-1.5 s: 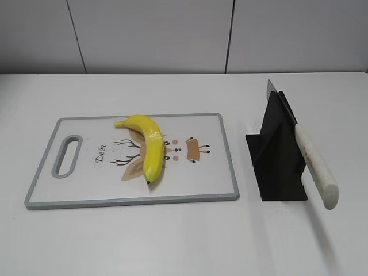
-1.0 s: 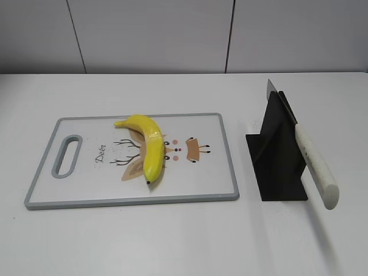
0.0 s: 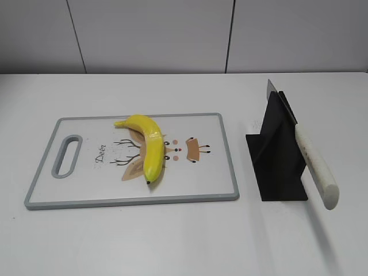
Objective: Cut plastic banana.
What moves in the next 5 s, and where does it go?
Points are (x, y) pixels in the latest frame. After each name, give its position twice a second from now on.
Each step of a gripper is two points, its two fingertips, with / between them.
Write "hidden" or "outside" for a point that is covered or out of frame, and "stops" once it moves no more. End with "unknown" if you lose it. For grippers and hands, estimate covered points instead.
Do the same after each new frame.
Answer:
white-handled kitchen knife: (302, 141) (302, 141) (302, 141) (302, 141) (302, 141) (303, 141) (309, 130) (321, 102) (325, 61) (315, 23) (293, 0)
robot's right gripper: outside outside outside (327, 143)/(363, 135) (290, 173)/(323, 167) (298, 182)/(316, 179) (310, 180)/(321, 178) (321, 139)/(334, 138) (329, 85)/(342, 84) (330, 44)/(343, 42) (301, 23)/(310, 18)

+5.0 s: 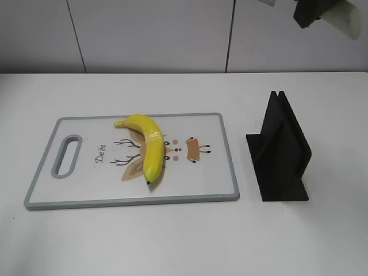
white-handled kitchen knife: (293, 0) (237, 34) (181, 68) (160, 87) (162, 98) (164, 109) (164, 105) (164, 91) (164, 76) (164, 69) (163, 61)
robot's left gripper: outside outside (82, 28)/(83, 60) (109, 67)/(109, 95) (114, 80)/(114, 88) (122, 98)/(122, 98) (134, 138)/(134, 139) (134, 134)/(134, 135) (125, 88)/(125, 88) (122, 75)/(122, 76) (114, 34)/(125, 65)
robot's right gripper: (301, 23)/(310, 18) (250, 69)/(252, 62) (222, 87)/(221, 79) (212, 91)/(211, 84) (210, 87)/(209, 80) (211, 94)/(210, 87) (211, 143)/(210, 137) (211, 140)/(211, 134) (215, 89)/(215, 82) (216, 78)/(216, 69) (209, 76)/(210, 69)

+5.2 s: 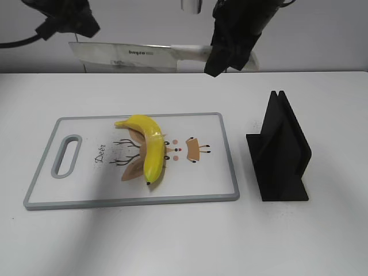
white-handled kitchen knife: (163, 58) (199, 71) (236, 83) (280, 80) (322, 70) (334, 91) (327, 114) (317, 121) (309, 131) (304, 138) (302, 140)
robot's left gripper: (85, 11)/(104, 41) outside/(9, 61) outside outside outside outside stops
robot's right gripper: (209, 73)/(210, 66) (217, 67)/(224, 63) (238, 88)/(246, 86) (279, 114)/(289, 113) (336, 101)/(348, 101) (349, 131)/(362, 130) (334, 150)/(346, 150) (317, 150)/(329, 150) (307, 160)/(318, 160) (306, 165)/(317, 165) (287, 162)/(330, 161)

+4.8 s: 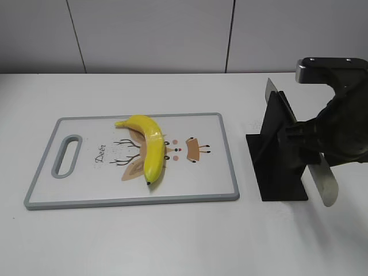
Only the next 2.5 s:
robot's right gripper: (293, 162)/(324, 162) (294, 137)/(339, 135) outside outside outside outside

